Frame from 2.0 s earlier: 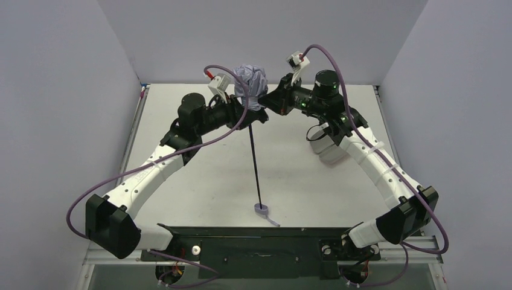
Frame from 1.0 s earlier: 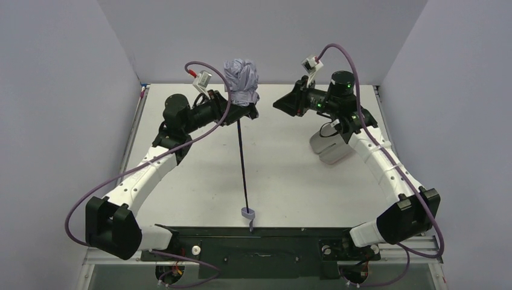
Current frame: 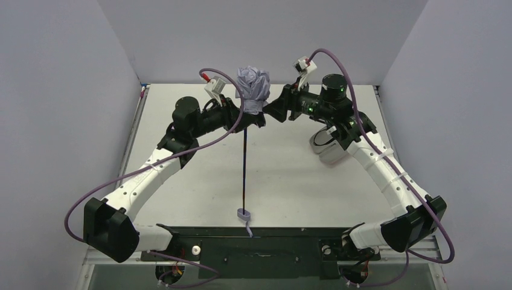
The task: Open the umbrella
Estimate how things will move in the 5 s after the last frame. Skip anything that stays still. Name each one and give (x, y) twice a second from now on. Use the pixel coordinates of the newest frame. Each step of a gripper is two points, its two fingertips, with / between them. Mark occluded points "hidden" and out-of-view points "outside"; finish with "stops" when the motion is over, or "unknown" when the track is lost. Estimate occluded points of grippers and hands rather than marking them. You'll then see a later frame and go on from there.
lavender umbrella with black lining: (251, 114) (254, 113) (254, 114) (256, 113) (259, 120) (245, 132) (249, 132) (253, 133) (254, 122) (254, 104) (251, 98)
robot's left gripper: (254, 115)/(257, 117) (257, 115)/(260, 117) (257, 116)/(260, 119) (249, 109)/(252, 111) (258, 117)/(262, 123) (244, 126)/(245, 133) (250, 127)/(249, 132) (255, 127)/(254, 131) (235, 109)/(236, 130) (208, 73)/(229, 90) (229, 69)/(238, 75)
robot's right gripper: (263, 108)/(271, 102) (264, 108)/(268, 106) (273, 105)/(274, 105) (278, 113)/(289, 107) (279, 106)/(291, 100) (282, 100)/(297, 93) (262, 147)/(275, 132) (260, 159)/(266, 150) (273, 134)/(277, 132) (265, 115)/(269, 111) (256, 121)/(261, 116)

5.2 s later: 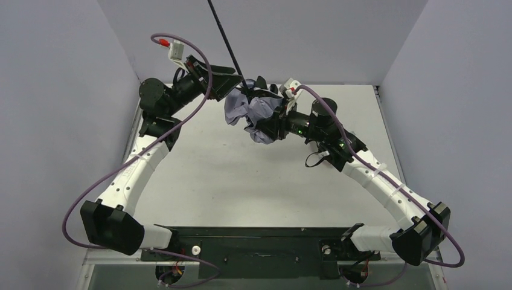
lavender umbrella with black lining: (249, 99) (241, 107) (229, 115) (227, 130) (246, 143) (250, 147) (249, 148) (237, 139) (225, 121) (231, 126) (250, 142)
robot's left gripper: (234, 69)/(242, 76) (243, 75)/(244, 76) (226, 79)/(228, 80) (249, 107)/(251, 109) (259, 115)/(261, 116) (254, 110)/(256, 111) (246, 103)/(248, 105) (245, 106)/(246, 108) (241, 111)/(242, 113) (236, 101)/(237, 103) (238, 86)/(240, 88)
robot's right gripper: (254, 124)/(259, 118) (253, 133)/(260, 123) (281, 120)/(298, 106) (291, 116)/(309, 106) (290, 116)/(303, 109) (263, 131)/(272, 124) (265, 170)/(271, 159) (281, 137)/(294, 123) (294, 104)/(315, 88) (289, 120)/(305, 105) (266, 125)/(277, 110)

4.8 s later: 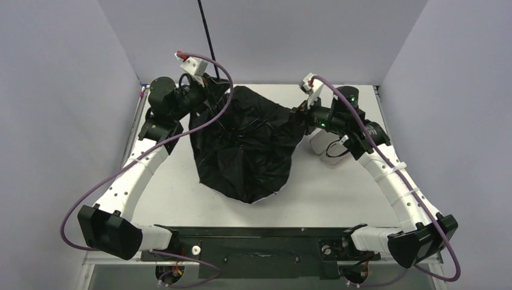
lavender umbrella with black lining: (244, 139) (262, 148) (249, 151) (248, 156) (251, 160) (251, 160) (237, 138) (227, 118) (220, 114) (219, 111) (207, 130)
robot's left gripper: (229, 81)/(231, 82) (243, 90)/(244, 92) (240, 104)/(242, 105) (247, 119)/(248, 121) (248, 133)/(249, 135) (248, 139)/(249, 141) (251, 145)/(251, 147) (246, 135)/(245, 137) (245, 134)/(245, 135) (247, 131)/(246, 133) (233, 114)/(232, 132)
robot's right gripper: (278, 127)/(292, 112) (255, 129)/(260, 116) (262, 169)/(263, 156) (272, 153)/(279, 135) (254, 122)/(267, 106) (260, 120)/(272, 101) (276, 123)/(288, 112) (264, 155)/(274, 143) (273, 184)/(281, 173) (273, 187)/(276, 184) (271, 161)/(272, 160)

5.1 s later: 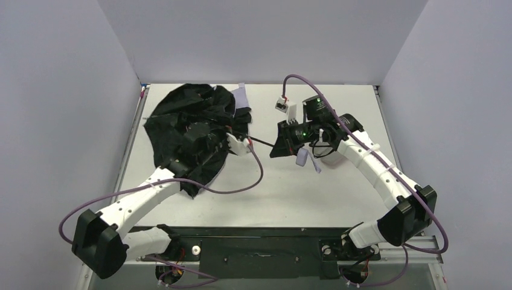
lavender umbrella with black lining: (203, 135) (209, 126) (215, 124) (218, 93) (216, 48) (222, 63) (229, 36) (206, 29) (207, 31) (220, 51) (236, 75)
robot's left gripper: (223, 107)/(228, 130) (205, 121)/(225, 128) (226, 135)/(233, 124) (241, 99)/(241, 98) (243, 72)/(247, 77) (252, 67)/(256, 73) (251, 65)/(252, 66) (233, 61)/(233, 61) (233, 65)/(233, 65) (237, 80)/(237, 79) (245, 94)/(245, 93)
robot's right gripper: (270, 155)/(272, 154) (270, 153)/(271, 153) (267, 159)/(269, 158) (270, 161)/(272, 160) (266, 137)/(268, 134) (257, 124)/(263, 117) (241, 115)/(250, 106) (253, 129)/(265, 115) (261, 120)/(275, 108) (283, 126)/(301, 98) (240, 145)/(245, 120)

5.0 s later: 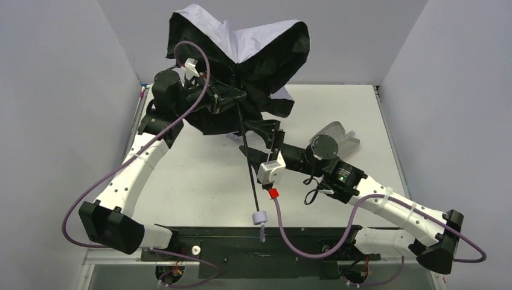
lavender umbrella with black lining: (238, 77) (247, 96) (248, 130) (235, 164) (233, 174) (231, 172) (225, 163) (215, 143) (201, 119) (185, 100) (177, 87)
robot's left gripper: (245, 95)/(245, 93) (244, 106)/(246, 99) (198, 84)/(204, 69) (212, 96)/(229, 108) (245, 117)/(249, 123) (246, 125)/(248, 128) (241, 113)/(243, 118) (234, 108)/(237, 112) (233, 85)/(234, 87) (220, 70)/(221, 72) (219, 74)/(219, 76)
robot's right gripper: (239, 145)/(243, 122) (226, 131)/(226, 129) (247, 56)/(249, 53) (246, 90)/(248, 90) (245, 89)/(246, 88) (245, 87)/(248, 87) (247, 75)/(249, 75) (249, 68)/(251, 68) (255, 50)/(257, 49) (282, 102)/(301, 91) (305, 94)/(321, 89)

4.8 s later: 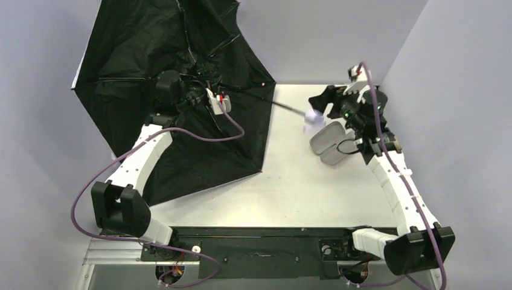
lavender umbrella with black lining: (174, 92) (180, 82) (188, 71) (195, 66) (198, 62) (200, 61) (205, 56) (207, 54) (205, 56) (196, 65) (199, 67)
robot's left gripper: (221, 76)/(222, 78) (216, 77)/(215, 79) (216, 77)/(215, 79) (216, 72)/(215, 74) (213, 69)/(212, 71) (213, 60)/(212, 62) (205, 52)/(205, 54) (204, 47)/(203, 49) (203, 48)/(203, 50) (197, 46)/(194, 55) (203, 65)/(202, 85)
robot's right gripper: (309, 98)/(328, 95) (282, 111)/(295, 99) (268, 152)/(278, 136) (273, 163)/(279, 154) (275, 167)/(276, 166) (274, 159)/(275, 157) (274, 155)/(275, 153) (272, 151)/(273, 149) (271, 148)/(272, 146) (273, 160)/(274, 158) (265, 166)/(266, 165)

